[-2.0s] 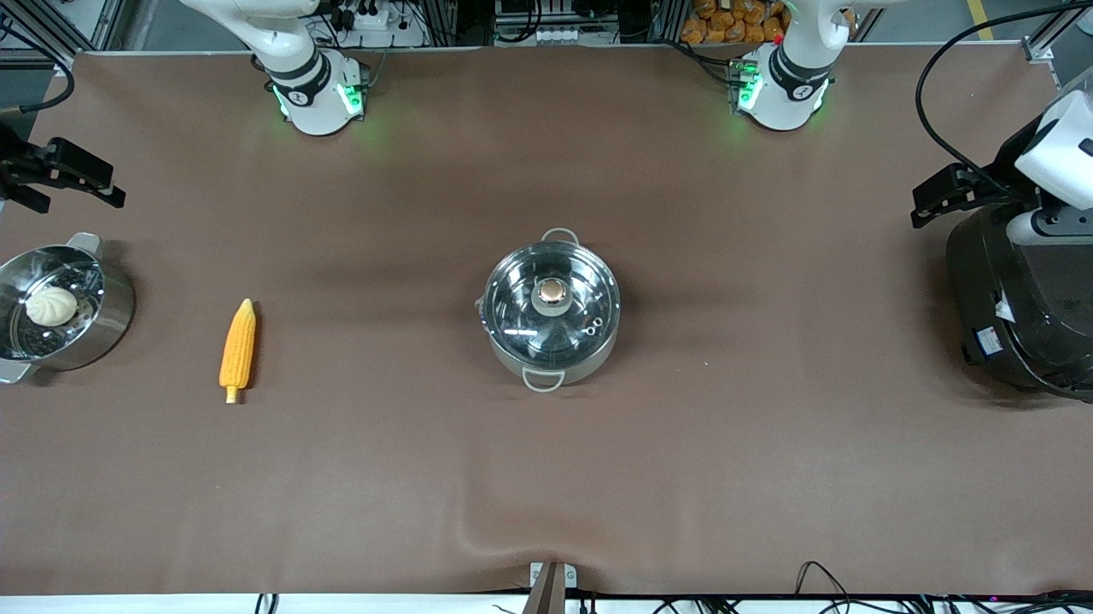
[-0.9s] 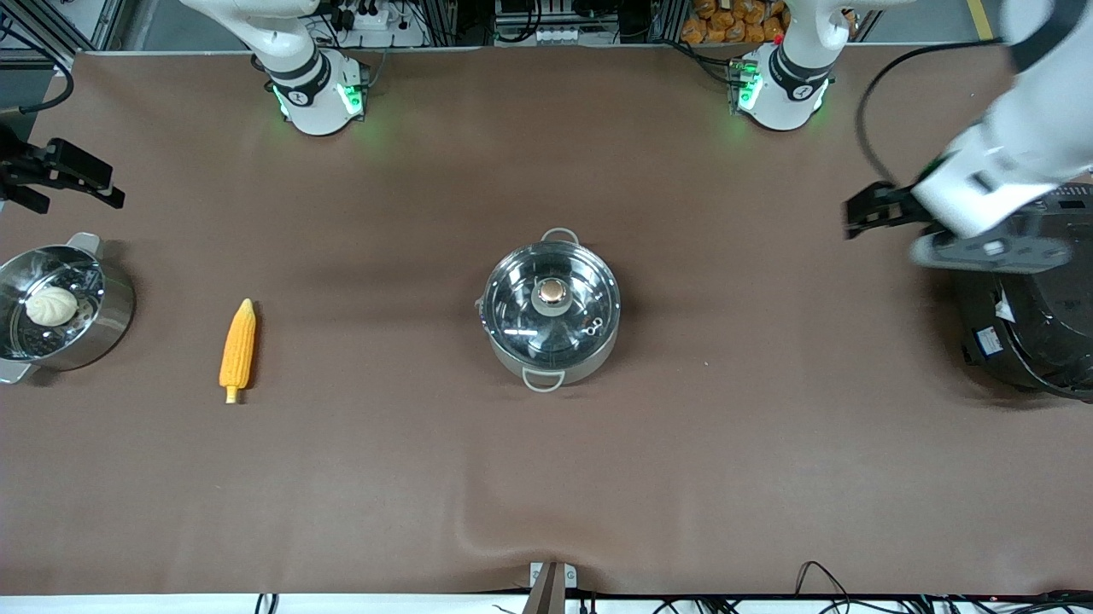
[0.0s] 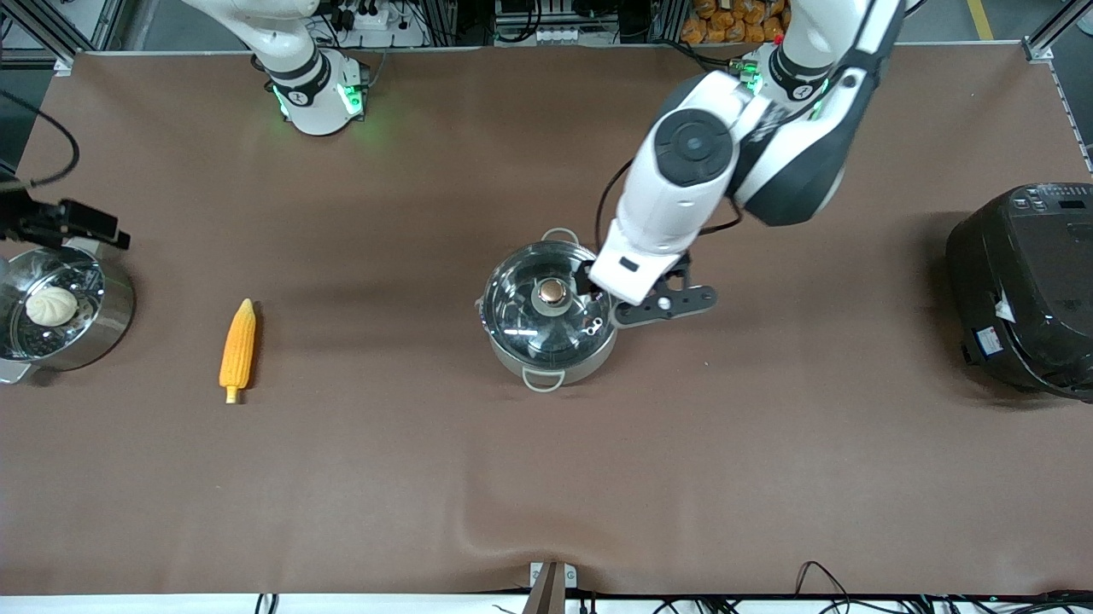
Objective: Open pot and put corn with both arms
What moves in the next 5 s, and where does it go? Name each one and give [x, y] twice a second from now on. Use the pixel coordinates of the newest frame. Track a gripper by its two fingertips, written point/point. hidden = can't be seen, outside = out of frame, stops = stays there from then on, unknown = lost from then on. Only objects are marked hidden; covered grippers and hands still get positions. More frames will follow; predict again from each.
yellow corn cob: [239, 348] [239, 348] [239, 348] [239, 348] [239, 348] [237, 346] [230, 342] [249, 329] [276, 324] [282, 324] [315, 318]
glass pot lid with knob: [550, 302] [550, 302] [550, 302] [550, 302] [550, 302] [550, 302] [550, 302] [550, 302] [550, 302] [562, 301] [675, 316]
robot's left gripper: [593, 295]/[649, 283] [550, 299]/[602, 285] [528, 303]/[579, 290] [522, 299]/[572, 287] [524, 301]/[573, 289] [527, 302]/[571, 290] [531, 303]/[565, 294] [533, 302]/[564, 295] [536, 302]/[562, 295] [546, 293]/[573, 286] [662, 309]/[693, 301]
robot's right gripper: [64, 244]/[127, 244] [117, 304]/[169, 307] [179, 358]/[224, 360] [194, 353]/[237, 351] [207, 361]/[249, 359] [221, 361]/[248, 360] [238, 357]/[245, 357] [259, 343]/[260, 343] [294, 338]/[295, 339] [293, 338]/[294, 338] [323, 333]/[324, 334]

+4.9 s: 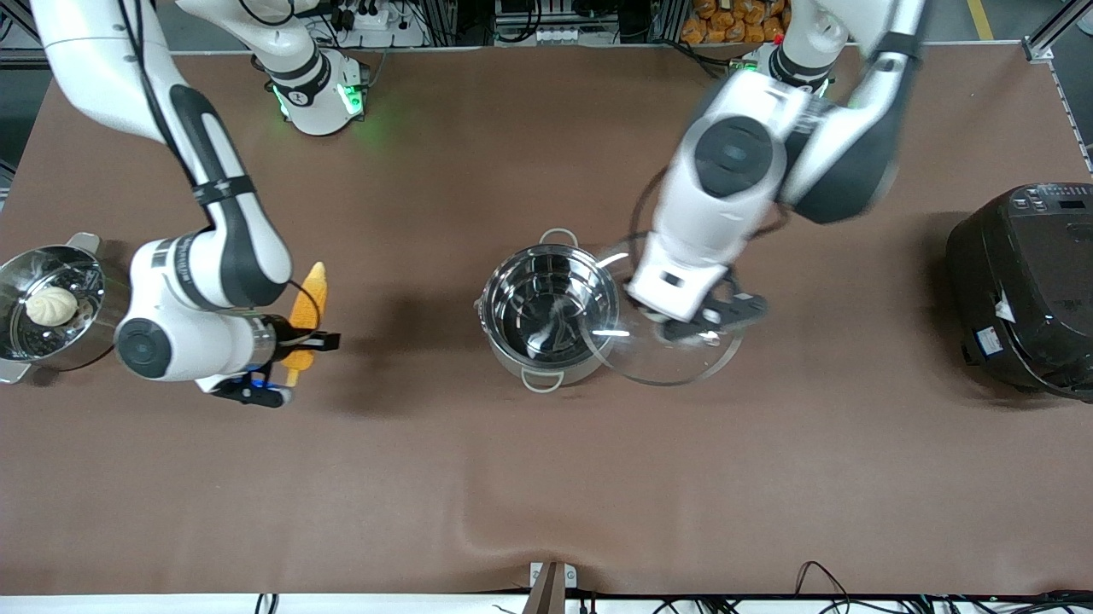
yellow corn cob: [304, 321] [388, 304] [439, 308] [491, 312] [525, 313] [532, 311] [539, 308] stops
glass pot lid with knob: [663, 314] [754, 330] [771, 335] [788, 341] [798, 345] stops
robot's left gripper: [645, 305]/[675, 297] [755, 334]/[785, 328] [795, 352]/[821, 347] [798, 347]/[822, 343] [796, 345]/[820, 341] [817, 360]/[864, 350] [862, 353]/[916, 342] [884, 313]/[943, 303] [898, 293]/[960, 283] [923, 258]/[990, 247] [916, 239]/[986, 230]
robot's right gripper: [316, 335]/[317, 335] [398, 319]/[399, 319] [478, 314]/[479, 314] [514, 330]/[516, 330] [530, 333]/[532, 333] [540, 327]/[543, 327] [542, 324]/[549, 324] [529, 321]/[568, 322] [527, 320]/[575, 322] [466, 326]/[519, 330] [294, 345]/[349, 348]

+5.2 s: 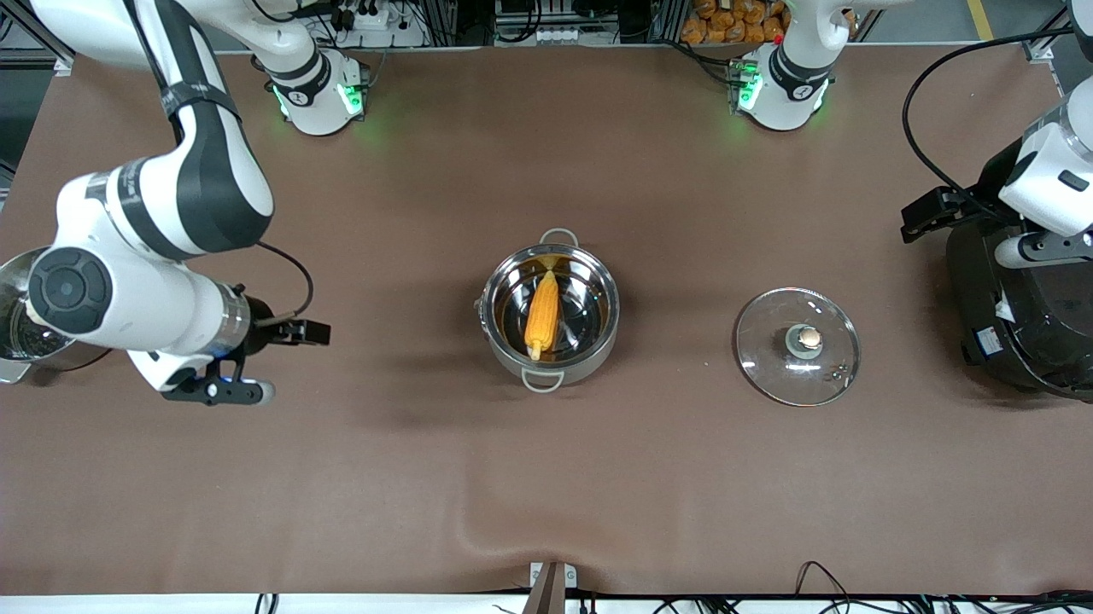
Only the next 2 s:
robot's left gripper: [907, 237]/[977, 230] [920, 232]/[991, 223] [922, 215]/[994, 207] [926, 208]/[999, 200] [923, 206]/[996, 198]
robot's right gripper: [268, 336]/[324, 338] [200, 304]/[258, 303] [120, 255]/[187, 248] [80, 225]/[148, 219] [72, 225]/[141, 218]

